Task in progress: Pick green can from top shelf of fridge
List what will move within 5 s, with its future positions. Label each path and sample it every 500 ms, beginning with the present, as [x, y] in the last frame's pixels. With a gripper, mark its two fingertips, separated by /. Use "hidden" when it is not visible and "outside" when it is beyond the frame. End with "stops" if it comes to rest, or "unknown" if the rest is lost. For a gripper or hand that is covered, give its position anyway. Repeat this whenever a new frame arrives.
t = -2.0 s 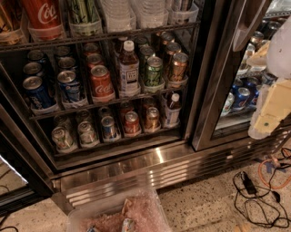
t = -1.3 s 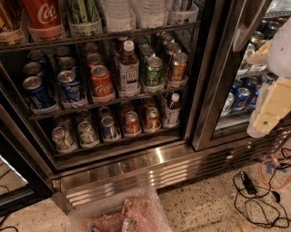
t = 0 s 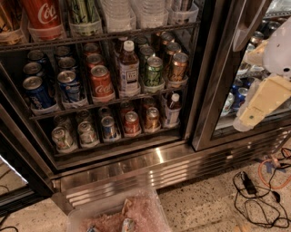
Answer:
robot gripper: [237, 128]/[245, 59] [228, 120]/[242, 55] [218, 109]/[240, 49] [208, 97]/[237, 43] [198, 85]/[234, 36] [196, 85]/[231, 35] [189, 85]/[221, 33] [180, 86]/[209, 33] [170, 94]/[199, 39] [163, 92]/[194, 39] [152, 91]/[188, 40]

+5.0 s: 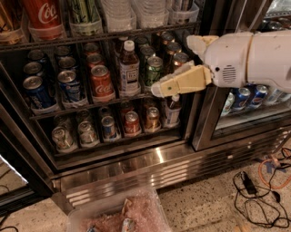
robot gripper: [152, 91]/[188, 40] [140, 87]/[177, 36] [130, 83]/[168, 32] [121, 80]/[161, 29] [114, 79]/[154, 31] [97, 75]/[142, 27] [90, 74]/[136, 26] [86, 71]/[133, 25] [81, 67]/[129, 23] [76, 62]/[126, 21] [76, 60]/[126, 21]

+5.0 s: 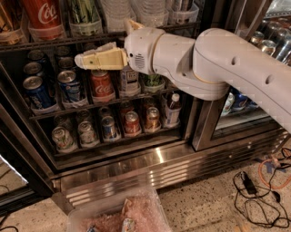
robot gripper: [76, 60]/[126, 21] [65, 61]/[116, 20] [53, 58]/[106, 14] [42, 53]/[103, 11] [41, 53]/[105, 11] [38, 56]/[107, 16] [34, 59]/[107, 21] [36, 59]/[110, 24] [36, 54]/[110, 19] [38, 48]/[105, 16] [45, 39]/[93, 16]

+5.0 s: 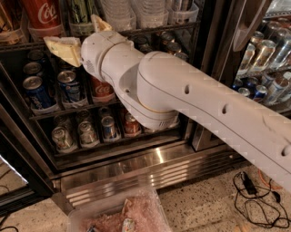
robot gripper: [45, 39]/[93, 16] [39, 43]/[99, 14] [39, 40]/[98, 14] [42, 36]/[94, 14] [43, 34]/[97, 13] [45, 31]/[96, 13] [51, 27]/[89, 13] [51, 25]/[95, 9] [50, 22]/[96, 5] [51, 19]/[95, 2] [51, 18]/[94, 1]

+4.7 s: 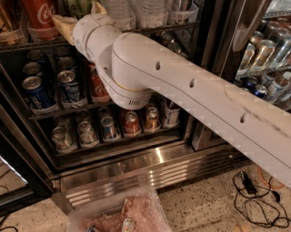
green can: [81, 11] [81, 11] [81, 11] [80, 10] [80, 9] [79, 8] [79, 8] [79, 8] [77, 5] [74, 1] [69, 3]
robot gripper: [53, 17]/[94, 1] [51, 19]/[94, 1] [53, 17]/[94, 1] [57, 14]/[94, 1] [60, 10]/[93, 0] [61, 10]/[94, 0] [61, 10]/[94, 0] [61, 10]/[94, 0] [60, 7]/[93, 0] [57, 2]/[89, 0] [50, 7]/[85, 0]

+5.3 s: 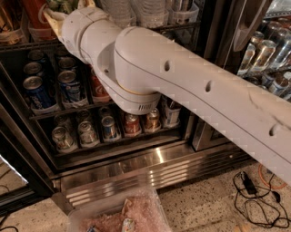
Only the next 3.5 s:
green can: [64, 5] [58, 7] [57, 12] [66, 18] [68, 18] [73, 25] [76, 29] [80, 35]
robot gripper: [45, 11]/[82, 0] [38, 18]/[77, 1] [39, 25]/[74, 6] [47, 32]/[83, 14] [51, 34]/[86, 17] [54, 42]/[91, 24] [57, 45]/[94, 28] [61, 51]/[98, 34]

